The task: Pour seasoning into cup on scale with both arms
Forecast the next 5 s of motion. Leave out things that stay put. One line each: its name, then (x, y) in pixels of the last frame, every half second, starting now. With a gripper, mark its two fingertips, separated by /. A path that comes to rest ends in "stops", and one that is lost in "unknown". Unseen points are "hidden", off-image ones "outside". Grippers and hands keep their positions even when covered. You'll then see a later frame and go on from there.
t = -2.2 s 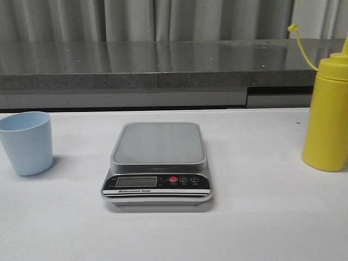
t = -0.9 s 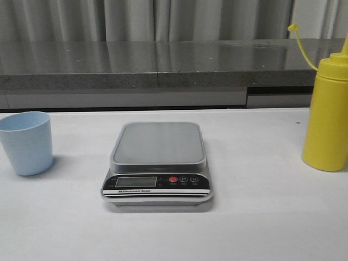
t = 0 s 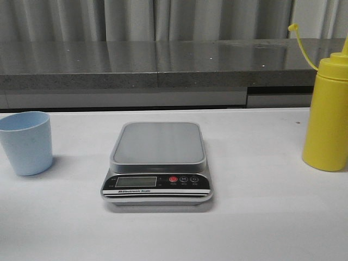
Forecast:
light blue cup: (27, 143) (27, 143) (27, 143) (27, 144) (29, 129) (47, 100) (127, 57) (151, 97) (152, 117) stops
robot's left gripper: outside outside outside/(5, 95) outside/(13, 143) outside/(1, 139) (19, 81)/(21, 81) (108, 43)/(110, 43) (137, 96)/(139, 97) (129, 99)/(151, 102) (122, 48)/(138, 48) (38, 30)/(38, 30)

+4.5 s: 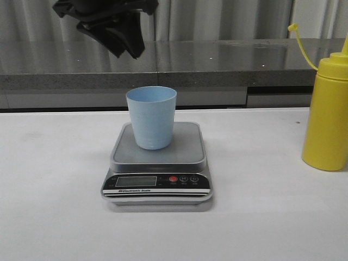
yellow squeeze bottle: (331, 112) (331, 112) (331, 112) (331, 112) (331, 112) (331, 112) (331, 112) (331, 112) (331, 112) (331, 112) (311, 85)
robot's left gripper: (122, 48)/(138, 48) (38, 30)/(38, 30) outside outside stops
robot's right gripper: outside outside outside outside outside outside outside outside (338, 109)/outside (319, 106)/outside (320, 107)/outside

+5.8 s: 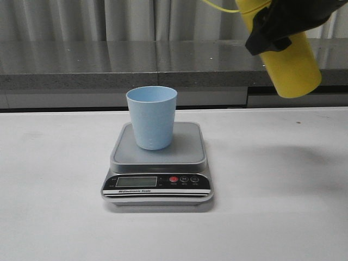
yellow squeeze bottle: (279, 41) (261, 40) (243, 38) (240, 41) (242, 45) (258, 46) (321, 42) (328, 59) (322, 80) (313, 100) (312, 108)
robot's right gripper: (261, 46)/(285, 26) (234, 60)/(247, 33) (229, 60)/(229, 29) (230, 62)/(222, 30) (213, 68)/(202, 37) (244, 62)/(246, 29) (304, 39)/(337, 21) (309, 64)/(342, 60) (308, 75)/(340, 75) (298, 96)/(329, 96) (295, 95)/(331, 95)

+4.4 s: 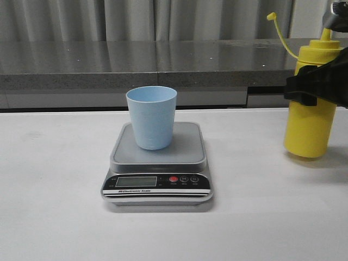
yellow squeeze bottle: (313, 98) (311, 108) (314, 111) stops
robot's right gripper: (298, 95)/(329, 95) (295, 95)/(331, 95) (304, 99)/(342, 99) (337, 101)/outside outside outside stops

